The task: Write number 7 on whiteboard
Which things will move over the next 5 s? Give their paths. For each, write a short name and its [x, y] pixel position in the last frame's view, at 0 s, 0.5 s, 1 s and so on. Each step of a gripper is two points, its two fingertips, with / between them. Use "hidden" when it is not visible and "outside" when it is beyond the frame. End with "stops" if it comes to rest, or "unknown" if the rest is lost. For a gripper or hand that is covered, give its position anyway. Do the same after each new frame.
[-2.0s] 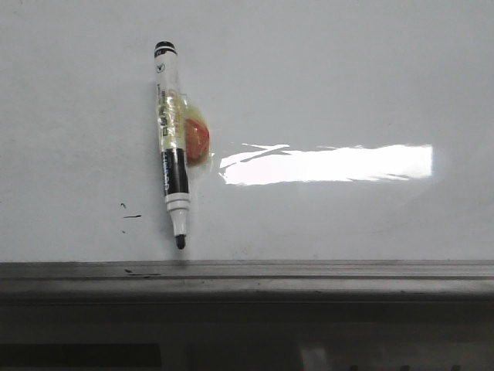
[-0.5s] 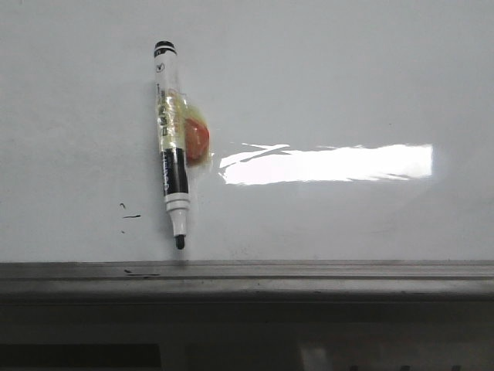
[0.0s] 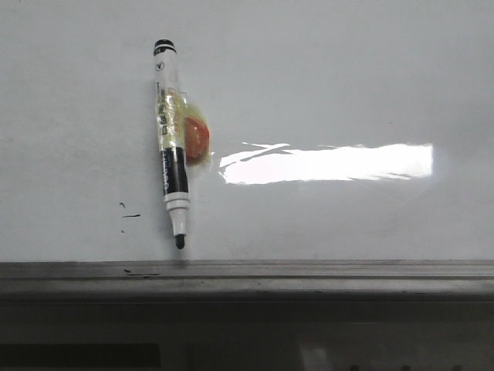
black and white marker with taped red magnet: [173, 143] [173, 143] [173, 143] [177, 144] [179, 140] [151, 125] [109, 130] [104, 133] [105, 134] [108, 143] [139, 44]
left gripper: outside outside [179, 128]/[110, 165] [191, 146]/[146, 121] [203, 168]/[187, 84] [164, 195]/[136, 158] [112, 256]/[80, 174] [110, 267]/[76, 172] [113, 263]/[77, 170] [116, 259]/[81, 201] outside
right gripper: outside outside outside outside outside outside outside outside [39, 66]/[108, 39] [35, 116]/[104, 85] outside

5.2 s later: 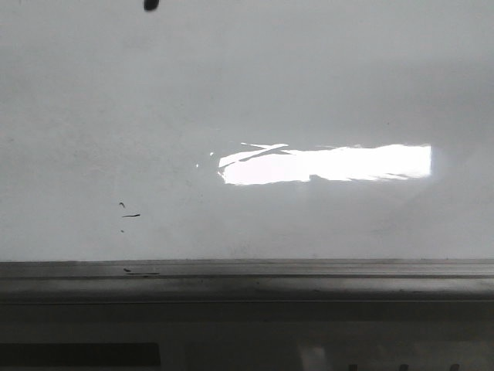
black and white marker with taped red magnet: [151, 4] [249, 5] [189, 17] [114, 27] hidden [59, 17] [45, 24] [83, 25] hidden hidden [250, 9]

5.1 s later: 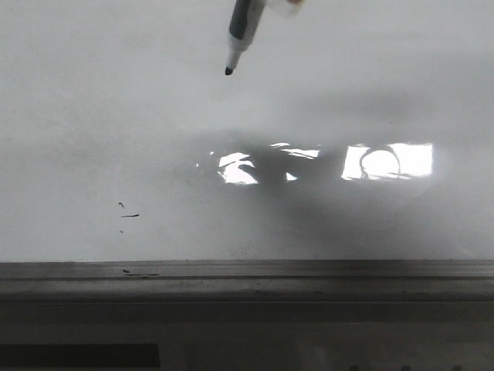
black and white marker with taped red magnet: [250, 9] [247, 29] [259, 40] [294, 41] [322, 50] [323, 95] [331, 49] [262, 41] [185, 54] [124, 68] [116, 77]
left gripper: outside outside outside outside outside outside outside [54, 25]/[93, 9] [117, 28]/[122, 14] [180, 29]/[155, 18] [175, 18]/[176, 11]
right gripper: outside outside [234, 17]/[304, 45] [270, 17]/[345, 31] [295, 26]/[373, 26] [279, 72]/[348, 61] outside outside outside outside outside

